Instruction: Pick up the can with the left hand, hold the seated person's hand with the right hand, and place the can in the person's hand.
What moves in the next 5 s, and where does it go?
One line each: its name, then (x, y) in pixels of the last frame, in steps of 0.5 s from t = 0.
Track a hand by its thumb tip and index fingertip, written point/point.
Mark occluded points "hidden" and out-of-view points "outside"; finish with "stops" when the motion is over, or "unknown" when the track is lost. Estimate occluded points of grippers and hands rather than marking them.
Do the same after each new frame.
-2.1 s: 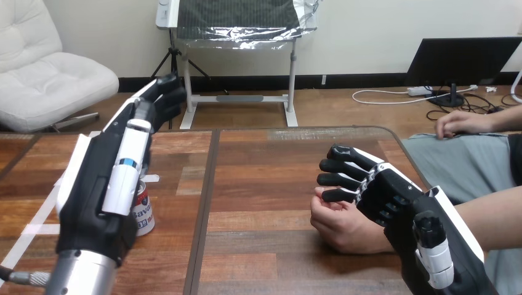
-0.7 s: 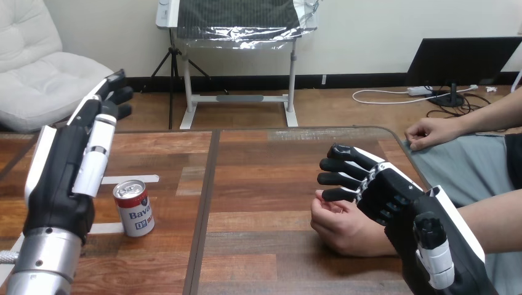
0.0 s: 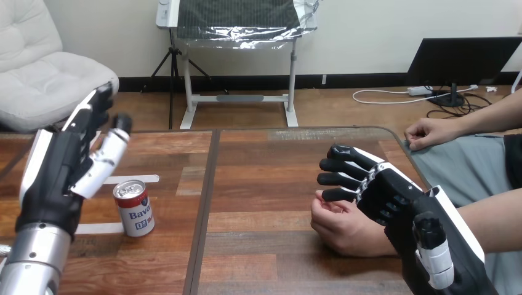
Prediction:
left robot hand: (123, 117)/(108, 86) (153, 154)/(103, 98) (157, 179)/(109, 113) (157, 190)/(115, 125) (157, 196)/(118, 135) (161, 205)/(125, 146) (163, 213)/(129, 155) (164, 219)/(132, 163) (163, 224)/(133, 169) (164, 227)/(134, 173) (164, 224)/(135, 173)

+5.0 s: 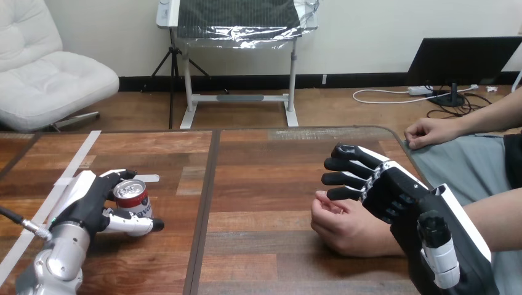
red and white can: (135, 209) (135, 209) (136, 211) (137, 213) (138, 215) (138, 215) (138, 216) (139, 216) (143, 214) (153, 201) (163, 183)
left robot hand: (164, 224)/(135, 173) (162, 220)/(137, 175) (160, 218)/(138, 179) (158, 216)/(139, 183) (157, 215)/(139, 185) (158, 215)/(139, 185) (159, 216)/(138, 185) (162, 216)/(139, 185) (166, 214)/(144, 184) (175, 204)/(150, 171) (186, 187)/(163, 152)
right robot hand: (431, 216)/(334, 152) (431, 216)/(334, 151) (431, 216)/(333, 151) (431, 216)/(333, 151) (431, 216)/(333, 151) (431, 216)/(333, 152) (431, 216)/(333, 152) (430, 215)/(332, 151) (425, 214)/(331, 150) (409, 205)/(332, 143) (386, 198)/(333, 140)

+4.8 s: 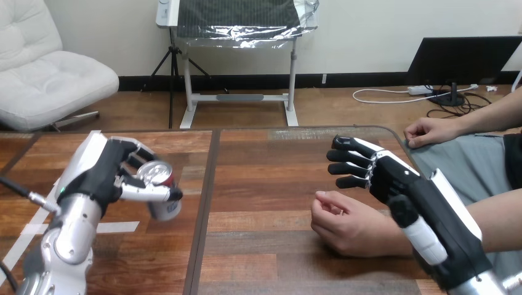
red and white can: (160, 191) (169, 171) (174, 149) (180, 143) (184, 140) stops
left robot hand: (182, 194)/(160, 161) (192, 176)/(169, 140) (198, 156)/(175, 117) (205, 151)/(183, 109) (209, 147)/(187, 105) (207, 147)/(185, 106) (208, 147)/(186, 105) stops
right robot hand: (396, 200)/(333, 142) (370, 195)/(334, 137) (355, 197)/(342, 130) (360, 208)/(354, 135) (367, 221)/(363, 146) (374, 239)/(366, 165) (381, 250)/(367, 177) (388, 259)/(369, 187) (398, 268)/(374, 192) (408, 275)/(375, 197) (414, 279)/(380, 205)

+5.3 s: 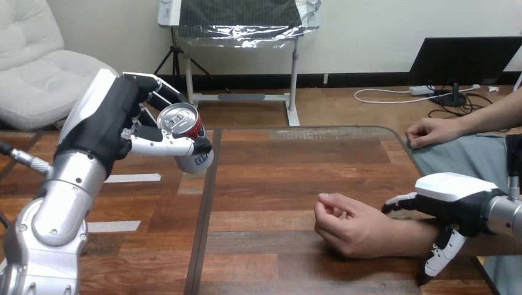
red and white can: (186, 139) (186, 138) (185, 136) (185, 136) (187, 133) (190, 136) (194, 140) (200, 150) (207, 157) (218, 156) (230, 153)
left robot hand: (212, 145)/(188, 103) (213, 144)/(188, 102) (212, 144)/(188, 101) (211, 143)/(188, 100) (213, 141)/(191, 98) (216, 143)/(194, 101) (219, 148)/(197, 105) (223, 157)/(202, 116) (230, 163)/(210, 124) (239, 162)/(220, 123) (251, 159)/(232, 119)
right robot hand: (418, 282)/(383, 209) (419, 281)/(391, 216) (414, 281)/(398, 219) (403, 275)/(399, 220) (395, 266)/(399, 220) (389, 258)/(397, 219) (386, 250)/(395, 217) (383, 245)/(392, 215) (379, 238)/(388, 207) (372, 227)/(380, 194) (362, 216)/(371, 181)
human hand on the left: (319, 196)/(321, 205) (318, 198)/(320, 207) (317, 198)/(319, 207) (317, 198)/(319, 207) (318, 199)/(319, 208) (316, 198)/(315, 207) (314, 198)/(311, 205) (313, 195)/(309, 203) (312, 186)/(298, 197) (307, 169)/(275, 197) (299, 151)/(252, 200)

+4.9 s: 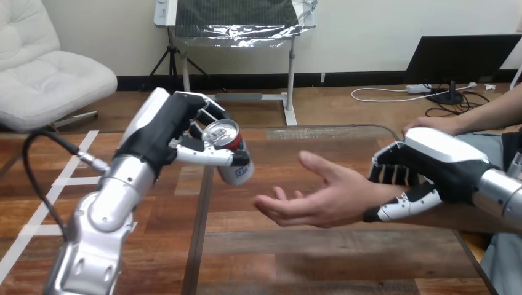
red and white can: (228, 152) (238, 154) (248, 153) (258, 149) (266, 145) (272, 147) (279, 148) (284, 151) (287, 154) (291, 156) (292, 152)
left robot hand: (249, 158)/(230, 118) (258, 160)/(238, 121) (268, 159)/(248, 120) (279, 154)/(259, 115) (288, 149)/(268, 111) (294, 151)/(275, 113) (299, 153)/(282, 115) (304, 155)/(288, 117) (307, 159)/(294, 120) (313, 159)/(301, 120) (329, 147)/(312, 113)
right robot hand: (364, 217)/(373, 183) (355, 213)/(364, 178) (346, 210)/(354, 176) (336, 208)/(343, 174) (329, 208)/(337, 174) (330, 211)/(339, 179) (332, 215)/(342, 184) (334, 218)/(344, 188) (336, 221)/(346, 191) (337, 223)/(346, 191) (335, 220)/(337, 179)
human hand on the left: (300, 154)/(254, 200) (295, 141)/(244, 198) (288, 134)/(236, 190) (282, 129)/(237, 176) (285, 123)/(249, 158) (291, 125)/(254, 159) (297, 128)/(259, 160) (302, 131)/(263, 162) (306, 134)/(266, 165) (310, 136)/(268, 167) (312, 133)/(268, 168)

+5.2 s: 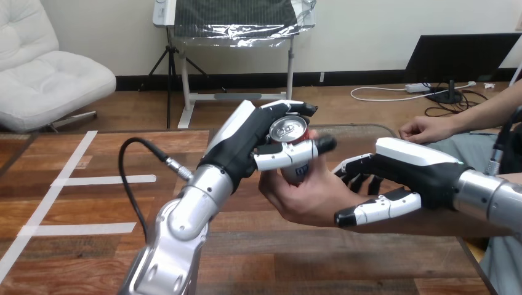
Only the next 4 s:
red and white can: (293, 151) (294, 158) (299, 167) (301, 164) (300, 161) (300, 157) stops
left robot hand: (335, 143)/(316, 110) (326, 120)/(310, 99) (315, 116)/(303, 92) (299, 123)/(289, 98) (270, 118)/(271, 99) (230, 106)/(248, 98) (189, 96)/(226, 94) (160, 71)/(219, 74) (158, 56)/(215, 36)
right robot hand: (334, 218)/(333, 174) (340, 216)/(330, 172) (347, 218)/(333, 170) (358, 200)/(341, 149) (376, 182)/(351, 131) (402, 170)/(361, 120) (432, 173)/(368, 115) (457, 188)/(371, 114) (478, 216)/(369, 120)
human hand on the left: (313, 131)/(268, 169) (315, 138)/(272, 164) (316, 146)/(277, 171) (318, 144)/(278, 168) (318, 140)/(278, 164) (318, 135)/(278, 160) (320, 133)/(279, 158) stops

